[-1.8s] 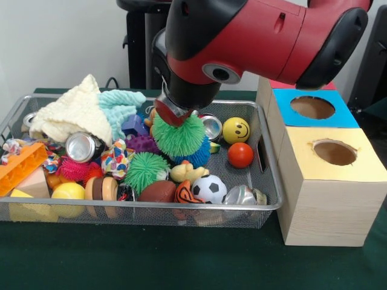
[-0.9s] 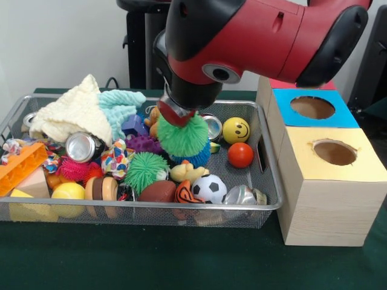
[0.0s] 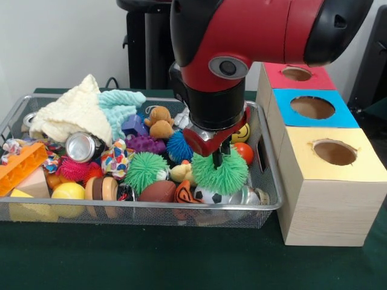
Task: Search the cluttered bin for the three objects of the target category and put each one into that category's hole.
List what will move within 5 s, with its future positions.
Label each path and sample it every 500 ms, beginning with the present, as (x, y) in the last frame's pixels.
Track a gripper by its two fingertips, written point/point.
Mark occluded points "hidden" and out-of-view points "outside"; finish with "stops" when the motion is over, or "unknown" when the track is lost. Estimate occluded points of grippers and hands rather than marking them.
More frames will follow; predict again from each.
green spiky ball: (220, 169) (222, 169) (226, 163) stops
small soccer ball: (211, 195) (211, 196) (208, 188) (207, 188) (210, 192) stops
gripper: (223, 165)/(223, 165) (221, 165)/(221, 166) (225, 159)/(209, 174) (217, 158)/(202, 173) (195, 155)/(180, 169) (185, 154)/(170, 168) (174, 154)/(159, 167) (166, 153)/(151, 167) (166, 154)/(151, 167) (166, 154)/(151, 167) (160, 159)/(155, 163)

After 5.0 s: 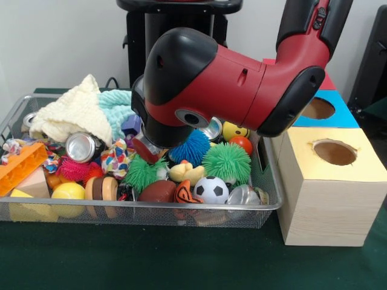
gripper: (164, 156)/(152, 166) (158, 161)/(158, 161) (159, 161)/(159, 161) (162, 149)/(162, 149) (180, 103)/(180, 103) (185, 88)/(185, 88) (181, 86)/(181, 86) (188, 49)/(188, 49) (195, 2)/(195, 2) (175, 40)/(175, 40) (159, 72)/(159, 72)

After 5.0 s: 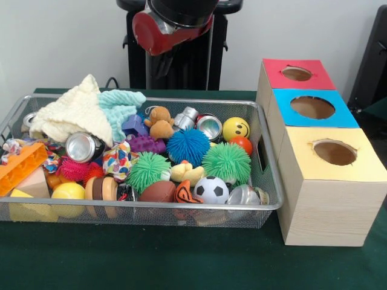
gripper: (159, 74)/(159, 74) (159, 96)/(159, 96) (149, 142)/(149, 142) (158, 140)/(138, 146) (162, 140)/(143, 147) (153, 148)/(133, 156) (149, 156)/(130, 164) (167, 167)/(147, 177) (180, 148)/(162, 161) (178, 143)/(161, 157) (174, 150)/(158, 163)

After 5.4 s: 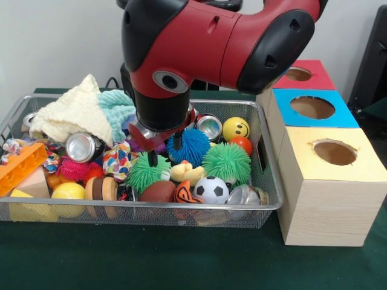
gripper: (173, 151)/(156, 164) (169, 153)/(152, 165) (165, 158)/(149, 170) (161, 169)/(144, 180) (153, 175)/(135, 186) (148, 175)/(131, 186) (149, 173)/(132, 184) (157, 166)/(140, 177) (162, 162)/(145, 174) (161, 163)/(145, 175) (159, 164)/(143, 176)

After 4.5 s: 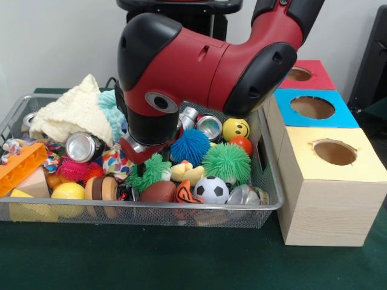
green spiky ball: (148, 173) (148, 173) (148, 173) (149, 173) (149, 172) (154, 153) (164, 130) (189, 119) (200, 128) (197, 138) (191, 144)
gripper: (161, 163)/(145, 175) (159, 164)/(143, 176) (156, 167)/(148, 173) (152, 169)/(152, 169) (153, 169)/(153, 169) (154, 149)/(154, 149) (163, 113)/(163, 113) (191, 102)/(191, 102) (203, 113)/(203, 113) (198, 125)/(198, 125) (198, 128)/(195, 130)

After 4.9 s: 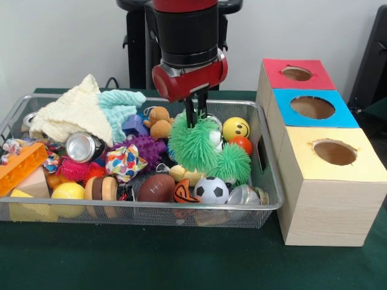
green spiky ball: (194, 142) (179, 150) (167, 158) stops
gripper: (196, 129)/(196, 129) (207, 124)/(187, 134) (205, 126)/(185, 136) (174, 123)/(154, 130) (149, 117)/(130, 125) (117, 121)/(97, 128) (95, 122)/(75, 131) (103, 115)/(84, 125) (110, 109)/(91, 119) (108, 109)/(89, 119) (99, 110)/(80, 120)

